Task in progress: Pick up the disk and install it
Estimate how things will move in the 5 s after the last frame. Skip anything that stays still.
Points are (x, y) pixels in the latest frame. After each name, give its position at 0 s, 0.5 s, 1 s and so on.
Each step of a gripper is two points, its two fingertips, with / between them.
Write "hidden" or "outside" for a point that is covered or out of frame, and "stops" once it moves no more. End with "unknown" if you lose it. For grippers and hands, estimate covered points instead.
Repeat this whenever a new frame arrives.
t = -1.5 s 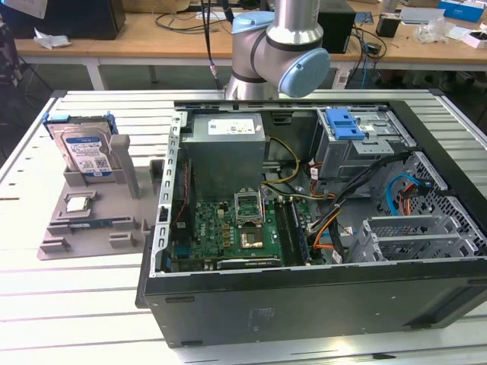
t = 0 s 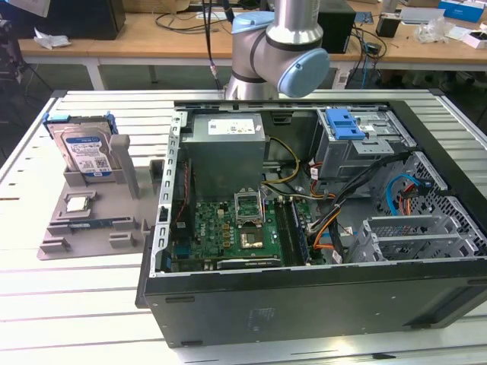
black robot gripper: (0, 106)/(17, 90) (4, 104)/(23, 88) (8, 103)/(28, 87) (12, 101)/(33, 86) (19, 98)/(40, 83) (26, 94)/(46, 81) (33, 91)/(53, 79) (40, 87)/(59, 76) (46, 85)/(63, 74) (52, 83)/(67, 73) (56, 84)/(70, 74)

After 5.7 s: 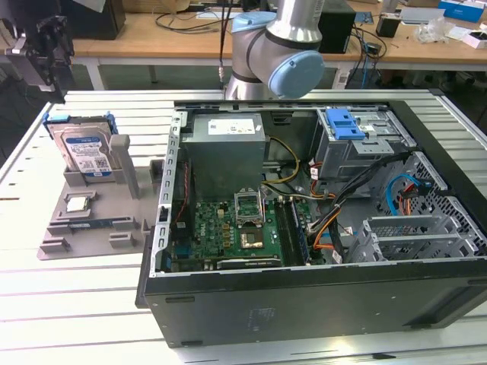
black robot gripper: (57, 102)/(69, 89) (58, 107)/(70, 91) (60, 114)/(72, 97) (61, 119)/(72, 102) (62, 122)/(72, 106) (64, 127)/(73, 110) (66, 132)/(74, 115) (68, 137)/(75, 120) (71, 143)/(76, 124) (72, 145)/(77, 127) (73, 144)/(76, 130)

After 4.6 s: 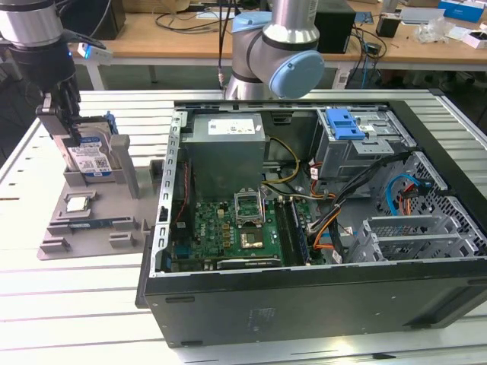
hard disk in blue caddy: (86, 148) (87, 147) (88, 146) (88, 146) (87, 146) (87, 145) (87, 144) (86, 143) (85, 139) (82, 133) (79, 127)
black robot gripper: (72, 145)/(77, 128) (73, 144)/(76, 131) (74, 144)/(76, 133) (74, 144)/(76, 133) (74, 143)/(76, 133) (73, 142)/(76, 132) (73, 141)/(75, 131) (73, 140)/(75, 130) (70, 136)/(73, 126) (68, 131)/(70, 120) (64, 122)/(67, 112)

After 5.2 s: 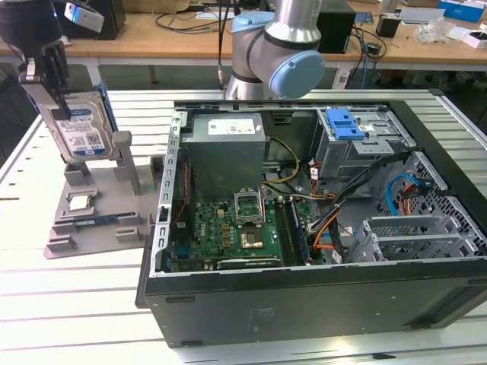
hard disk in blue caddy: (78, 124) (75, 115) (72, 108) (69, 101) (67, 95) (63, 86) (58, 76) (53, 62) (48, 47) (44, 37) (39, 24)
black robot gripper: (62, 119)/(65, 109) (58, 109)/(61, 99) (54, 102)/(57, 92) (50, 95)/(54, 85) (47, 87)/(51, 78) (43, 78)/(47, 68) (38, 67)/(42, 57) (30, 52)/(35, 43) (23, 35)/(27, 26) (17, 23)/(22, 14) (14, 15)/(19, 7)

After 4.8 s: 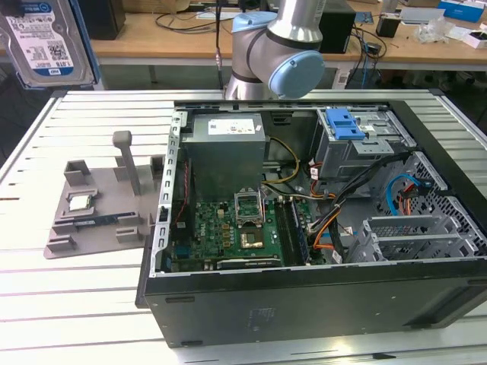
hard disk in blue caddy: (41, 30) (35, 15) (30, 5) (24, 0) (18, 0) (11, 0) hidden hidden hidden hidden hidden

